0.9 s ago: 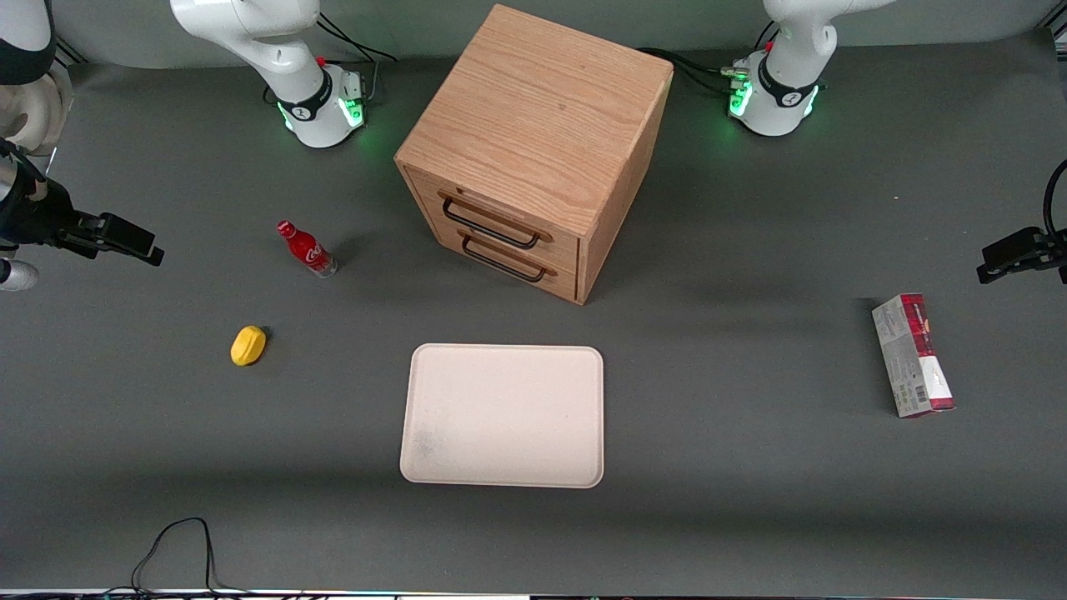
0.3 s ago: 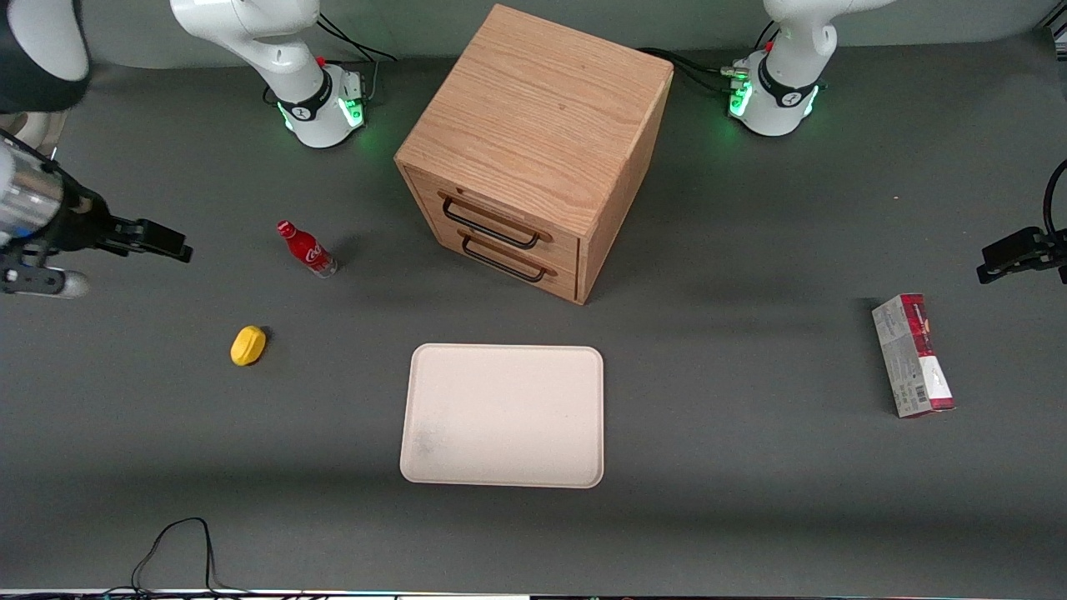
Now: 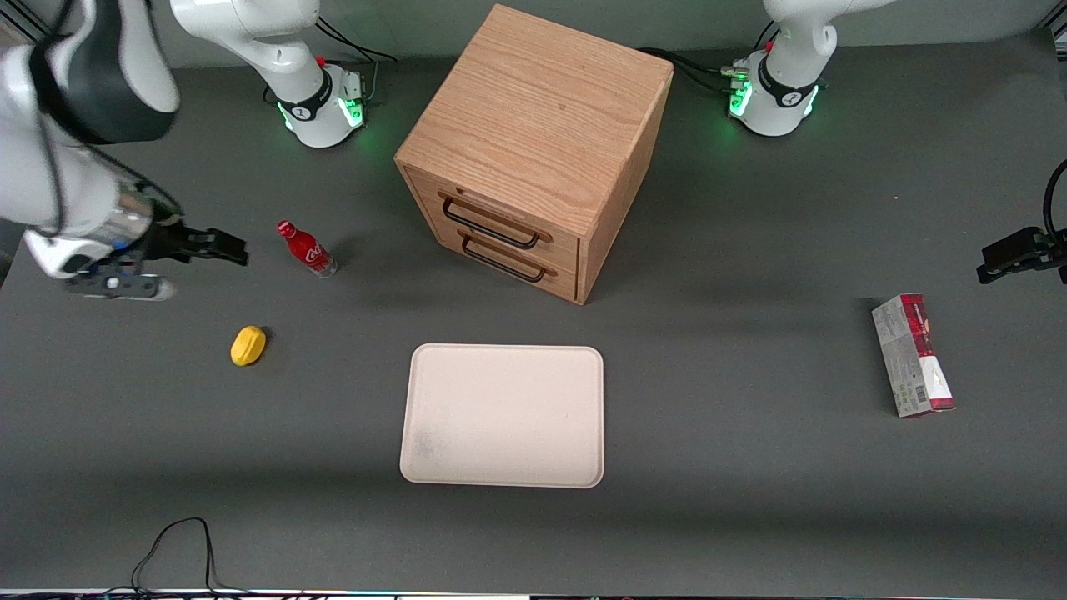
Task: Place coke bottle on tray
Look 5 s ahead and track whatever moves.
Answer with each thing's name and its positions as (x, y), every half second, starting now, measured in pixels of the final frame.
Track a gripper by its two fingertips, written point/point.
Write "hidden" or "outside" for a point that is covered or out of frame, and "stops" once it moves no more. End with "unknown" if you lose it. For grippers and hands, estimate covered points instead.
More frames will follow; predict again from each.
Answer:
red coke bottle: (307, 248) (307, 248) (307, 248) (307, 248) (304, 250) (292, 260) (267, 286) (246, 304) (270, 328) (357, 380) (386, 400)
gripper: (190, 258)/(242, 260) (262, 246)/(308, 245) (270, 240)/(315, 238) (274, 238)/(318, 236) (286, 240)/(308, 239) (280, 246)/(296, 245) (238, 273)/(257, 273) (209, 291)/(230, 292) (225, 313)/(247, 314) (331, 368)/(353, 371) (377, 399)/(396, 401)

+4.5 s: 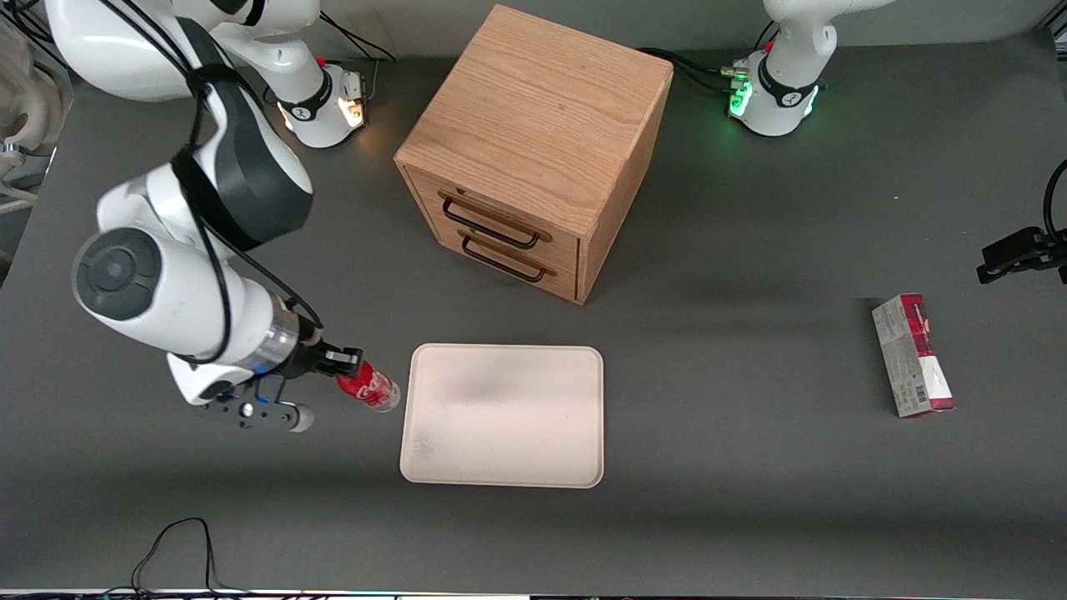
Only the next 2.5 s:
red coke bottle: (365, 385) (388, 402) (410, 419) (423, 428) stops
gripper: (337, 370)/(358, 373) (381, 401)/(400, 403) (399, 415)/(417, 417) (386, 424)/(429, 428) (323, 419)/(379, 421) (193, 321)/(252, 319)

